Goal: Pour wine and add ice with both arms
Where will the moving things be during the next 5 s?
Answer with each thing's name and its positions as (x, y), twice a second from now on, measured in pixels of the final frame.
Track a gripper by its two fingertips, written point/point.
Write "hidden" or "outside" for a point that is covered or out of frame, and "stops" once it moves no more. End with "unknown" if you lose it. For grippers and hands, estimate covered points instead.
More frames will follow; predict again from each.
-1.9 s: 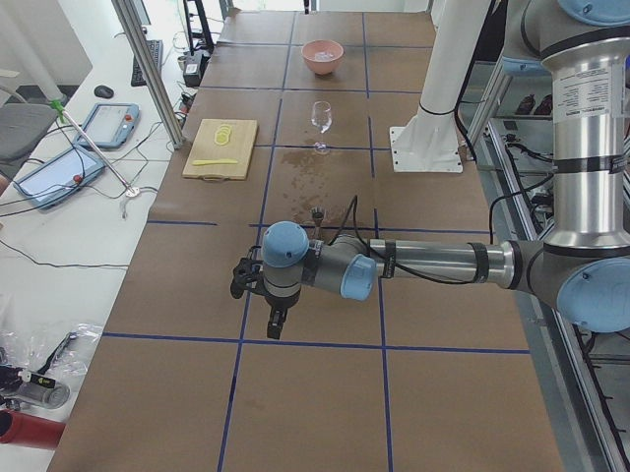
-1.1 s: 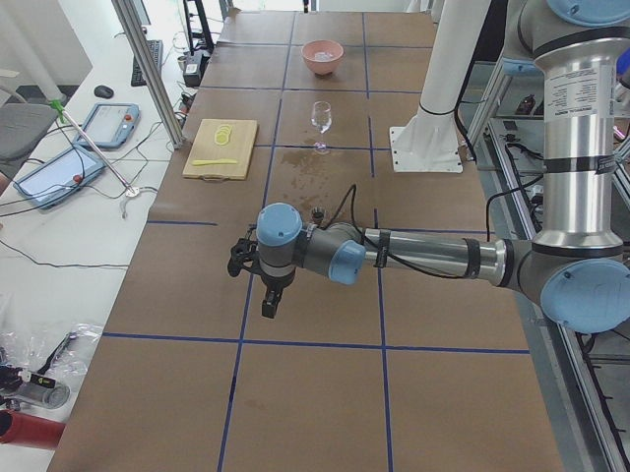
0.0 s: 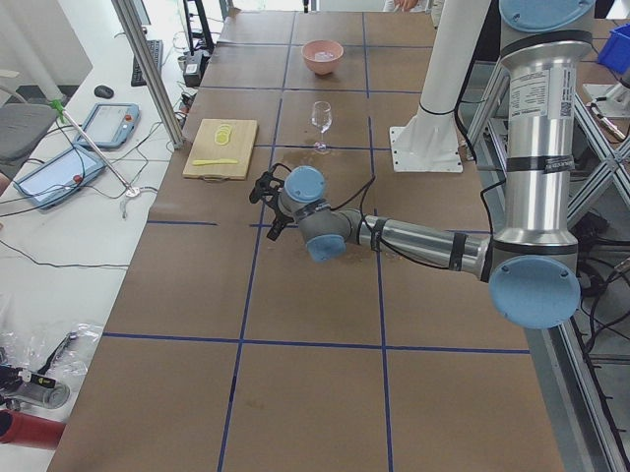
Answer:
robot's left gripper: (274, 233)/(289, 209) (290, 219)/(304, 198) (303, 218)/(314, 197) (313, 223)/(322, 203) (319, 230)/(327, 210) (319, 230)/(326, 211) (318, 233)/(325, 214) (317, 235)/(323, 216) (315, 237)/(319, 217) stops

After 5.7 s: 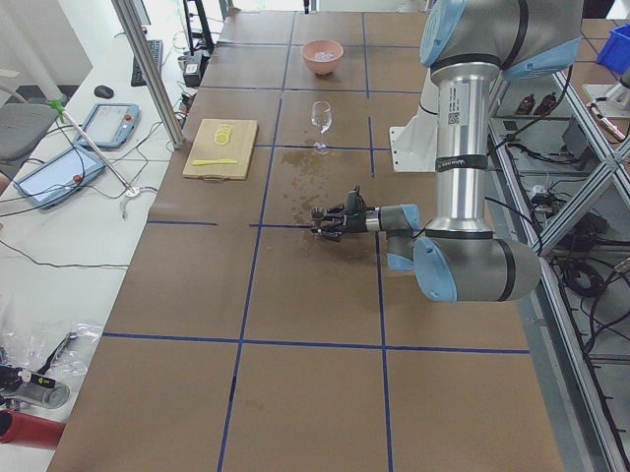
steel jigger: (318, 223) (317, 215) (316, 192) (316, 159) (316, 133) (316, 126) (315, 120) (314, 115) (311, 111) stops
robot's left gripper: (311, 231)/(314, 219) (311, 225)/(313, 221) (312, 202)/(313, 197) (311, 163)/(313, 159) (311, 132)/(313, 130) (310, 124)/(312, 123) (310, 121)/(312, 121) (308, 117)/(310, 118) (306, 113)/(307, 116) stops

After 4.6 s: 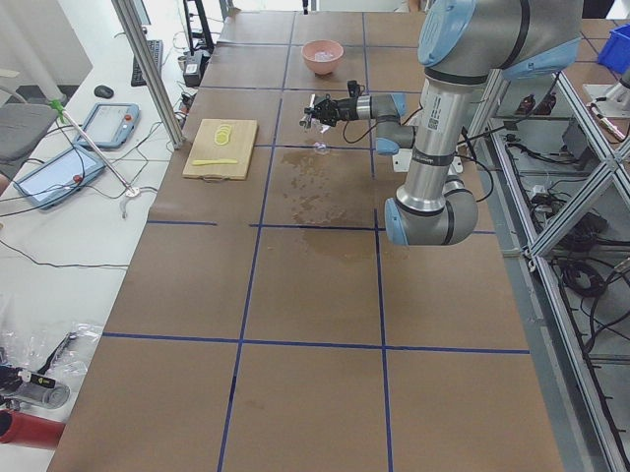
steel jigger: (309, 110) (309, 109) (309, 108) (310, 136) (311, 174) (313, 211) (316, 236) (321, 243) (328, 243) stops
robot's left gripper: (305, 112)/(306, 116) (304, 110)/(306, 115) (305, 109)/(306, 114) (302, 117)/(304, 120) (302, 158)/(304, 158) (304, 220)/(306, 218) (306, 244)/(309, 240) (313, 249)/(315, 245) (322, 248)/(324, 243) stops

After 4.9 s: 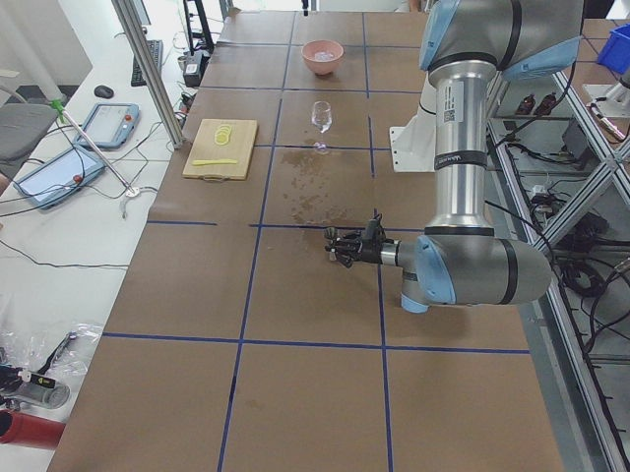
robot's left gripper: (325, 248)/(328, 243) (327, 249)/(329, 244) (327, 254)/(334, 238) (327, 252)/(337, 231) (328, 248)/(338, 228) (329, 250)/(342, 230) (335, 253)/(350, 234) (339, 268)/(357, 250) (329, 287)/(346, 268) (295, 287)/(313, 266) (274, 270)/(290, 244)

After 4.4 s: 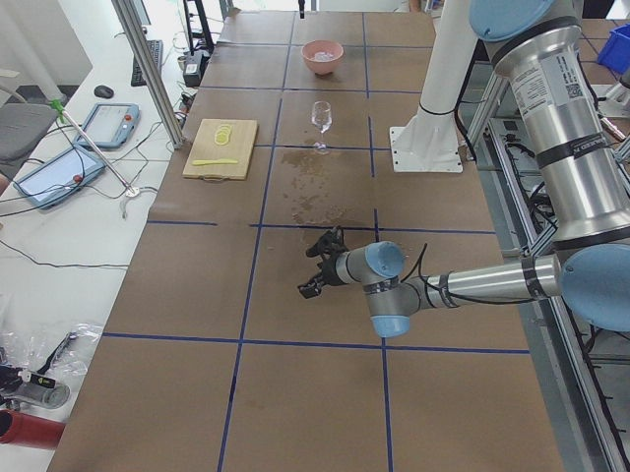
clear ice cube: (322, 56) (322, 56) (322, 56) (322, 56) (322, 56) (322, 56) (321, 54) (317, 48) (313, 49) (305, 68) (306, 82)
robot's left gripper: (300, 288)/(318, 268) (275, 274)/(292, 249) (277, 263)/(286, 233) (279, 261)/(286, 231) (281, 258)/(287, 228) stops
robot's right gripper: (304, 22)/(303, 15) (306, 25)/(305, 19) (315, 42)/(313, 35) (320, 53)/(319, 45) (320, 60)/(321, 52) (322, 60)/(323, 55) (324, 60)/(324, 55) (324, 58)/(324, 56) (312, 45)/(313, 43) (304, 66)/(305, 64) (316, 99)/(318, 99)

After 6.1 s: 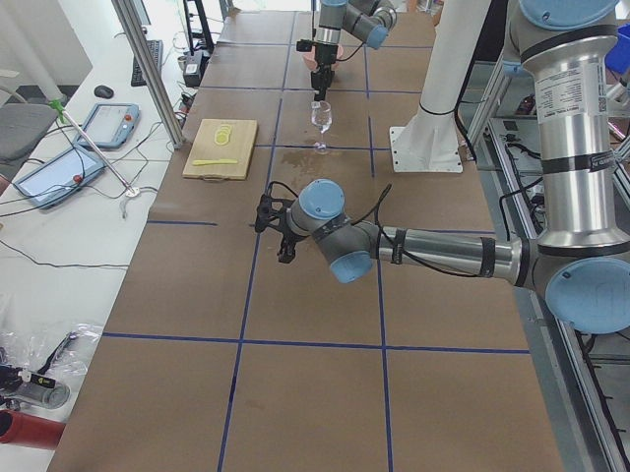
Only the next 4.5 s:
clear ice cube: (319, 101) (321, 123) stops
robot's left gripper: (280, 254)/(287, 224) (281, 256)/(287, 226) (280, 256)/(286, 225) (272, 266)/(282, 237) (259, 290)/(275, 263) (212, 305)/(232, 274) (251, 324)/(265, 292) (252, 319)/(267, 289) (261, 329)/(274, 296) (262, 327)/(274, 295)
robot's right gripper: (324, 108)/(327, 107) (319, 101)/(329, 98) (306, 73)/(311, 66) (295, 38)/(298, 30) (291, 19)/(291, 11) stops

